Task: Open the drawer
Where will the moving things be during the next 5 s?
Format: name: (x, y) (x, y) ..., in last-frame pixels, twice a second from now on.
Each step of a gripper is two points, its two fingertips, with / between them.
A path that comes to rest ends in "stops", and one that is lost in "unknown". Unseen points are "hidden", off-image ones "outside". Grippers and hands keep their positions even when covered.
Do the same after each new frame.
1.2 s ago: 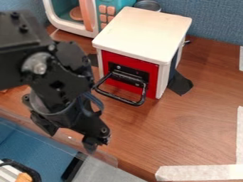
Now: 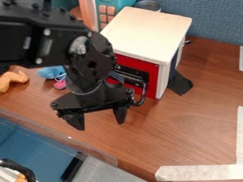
red-fronted drawer with black handle: (136, 64) (136, 64) (136, 64) (136, 64) (136, 64) (133, 68) (129, 74) (123, 82) (117, 91) (112, 98) (112, 100)
yellow toy pepper: hidden hidden hidden hidden hidden hidden (133, 57) (127, 66) (120, 75) (115, 82) (115, 84)
black robot gripper: (82, 130)/(121, 123) (96, 120)/(128, 105) (103, 114)/(130, 95) (105, 110)/(128, 91) (107, 113)/(128, 94) (108, 116)/(122, 103) (105, 120)/(112, 112) (97, 132)/(104, 124) (88, 145)/(95, 136) (79, 158)/(90, 146) (69, 168)/(96, 144)

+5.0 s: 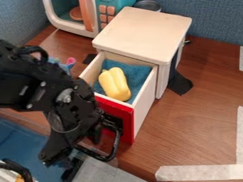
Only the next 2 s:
black robot gripper: (69, 168)/(96, 144) (58, 156)/(92, 133) (65, 113)/(107, 105) (73, 74)/(116, 69) (78, 50)/(121, 47)

